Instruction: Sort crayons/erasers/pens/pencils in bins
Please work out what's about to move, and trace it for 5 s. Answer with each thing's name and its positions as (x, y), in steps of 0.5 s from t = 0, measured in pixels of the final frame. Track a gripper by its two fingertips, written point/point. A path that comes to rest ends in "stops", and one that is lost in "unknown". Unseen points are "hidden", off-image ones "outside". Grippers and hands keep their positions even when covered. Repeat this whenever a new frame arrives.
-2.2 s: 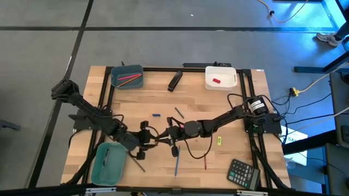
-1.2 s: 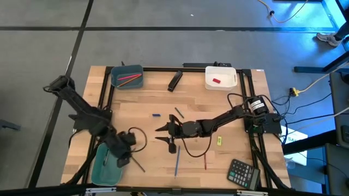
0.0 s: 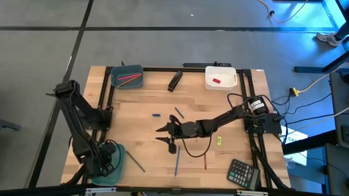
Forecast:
dark green pen: (179, 113) (179, 113) (179, 113) (179, 113) (179, 113) (179, 113) (179, 113) (179, 113) (177, 115) (174, 118) (164, 127)
robot's left gripper: (106, 162)/(106, 162) (105, 161)/(105, 162) (103, 159)/(104, 161) (102, 159)/(105, 162) (103, 159)/(105, 162) (118, 148)/(119, 152) (128, 135)/(128, 139) (132, 130)/(133, 134) (135, 124)/(136, 127) (139, 128)/(139, 132) (143, 131)/(143, 134)
robot's right gripper: (155, 138)/(156, 131) (156, 138)/(156, 131) (156, 138)/(157, 131) (156, 137)/(157, 130) (166, 123)/(169, 117) (178, 124)/(182, 119) (180, 116)/(184, 112) (180, 115)/(183, 112) (182, 116)/(183, 115) (178, 121)/(179, 120) (164, 129)/(164, 128)

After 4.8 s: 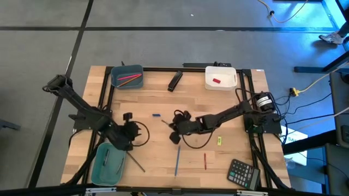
dark green pen: (167, 124) (159, 131) (155, 134) (155, 135) (155, 135) (155, 134) (155, 134) (149, 138) hidden hidden hidden
robot's left gripper: (141, 130)/(141, 134) (143, 130)/(143, 133) (145, 125)/(145, 132) (149, 125)/(148, 132) (154, 131)/(152, 139) (154, 131)/(153, 135) (153, 134)/(153, 135) (148, 138)/(148, 138) (124, 149)/(124, 149) (105, 159)/(105, 160) (103, 161)/(103, 161)
robot's right gripper: (169, 126)/(170, 124) (160, 134)/(160, 132) (158, 136)/(158, 135) (157, 137)/(157, 135) (157, 137)/(157, 135) (157, 137)/(157, 135) (157, 137)/(157, 135) (158, 136)/(159, 131) stops

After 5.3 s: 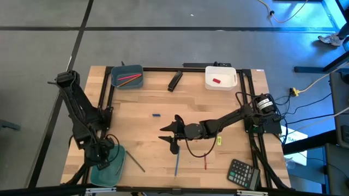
dark brown pencil: (136, 162) (136, 162) (136, 162) (137, 160) (138, 159) (139, 157) (151, 145) (167, 131) (169, 134) (173, 137) (181, 136)
robot's left gripper: (103, 159)/(104, 161) (103, 161)/(104, 163) (110, 161)/(110, 163) (114, 157)/(115, 160) (115, 157)/(115, 160) (116, 157)/(116, 159) (118, 153)/(118, 156) (125, 150)/(125, 153) (138, 142)/(138, 146) (142, 139)/(142, 143) (141, 139)/(141, 144)
robot's right gripper: (159, 137)/(160, 130) (152, 145)/(154, 138) (138, 162)/(140, 155) (142, 173)/(142, 165) (145, 165)/(145, 159) (149, 158)/(149, 157) (156, 144)/(156, 144) (176, 132)/(176, 131) (175, 137)/(175, 136) (176, 144)/(176, 143) (189, 137)/(189, 136)

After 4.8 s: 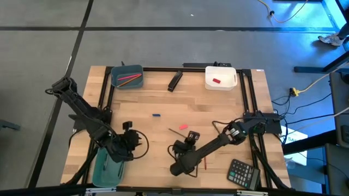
dark brown pencil: (181, 135) (181, 137) (190, 123) (193, 110) (191, 102) (191, 108) (193, 110) stops
robot's left gripper: (141, 139)/(141, 144) (141, 138)/(142, 143) (159, 117)/(159, 121) (171, 95)/(171, 99) (174, 76)/(174, 79) (175, 80)/(176, 83) (170, 70)/(171, 73) (171, 76)/(172, 79) (156, 82)/(157, 85) (155, 94)/(156, 98) (155, 99)/(157, 102)
robot's right gripper: (187, 139)/(188, 138) (188, 141)/(188, 140) (195, 127)/(195, 126) (196, 114)/(196, 113) (198, 107)/(198, 107) (207, 103)/(207, 103) (207, 104)/(208, 102) (202, 109)/(201, 105) (189, 118)/(187, 112) (186, 131)/(184, 124) (184, 129)/(183, 125)

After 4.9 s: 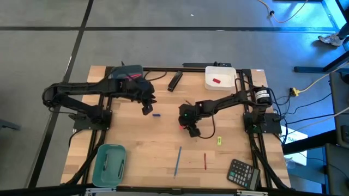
pink eraser: (183, 127) (184, 125) (193, 109) (203, 92) (212, 78) (217, 74) (217, 75) (214, 77) (212, 79) (212, 79) hidden
robot's left gripper: (155, 98)/(156, 101) (157, 99)/(158, 102) (157, 97)/(158, 100) (159, 94)/(160, 97) (159, 92)/(160, 96) stops
robot's right gripper: (185, 130)/(183, 125) (185, 127)/(185, 124) (192, 107)/(192, 105) (205, 87)/(206, 84) (212, 79)/(213, 77) (217, 76)/(217, 74) (218, 76)/(219, 75) (213, 78)/(214, 77) (214, 80)/(216, 75) (209, 79)/(213, 74) (199, 96)/(202, 90)

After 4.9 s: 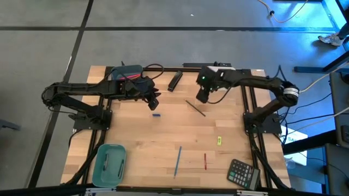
dark brown pencil: (195, 108) (195, 108) (195, 108) (193, 104) (191, 100) (191, 98) (192, 95) (192, 94) (188, 93) hidden hidden
robot's left gripper: (159, 90)/(161, 93) (159, 90)/(161, 93) (161, 87)/(163, 91) (163, 88)/(165, 91) (160, 88)/(162, 90) (171, 84)/(172, 88) (171, 80)/(173, 85) (171, 81)/(173, 86) (170, 83)/(172, 87) (165, 84)/(167, 87) (177, 80)/(178, 85)
robot's right gripper: (200, 92)/(203, 86) (200, 112)/(202, 106) (202, 114)/(204, 111) (202, 113)/(202, 112) (196, 102)/(196, 102) (195, 104)/(195, 103) (192, 100)/(195, 95) (194, 97)/(195, 96) (193, 98)/(194, 98) (187, 88)/(188, 87) (185, 86)/(185, 86)

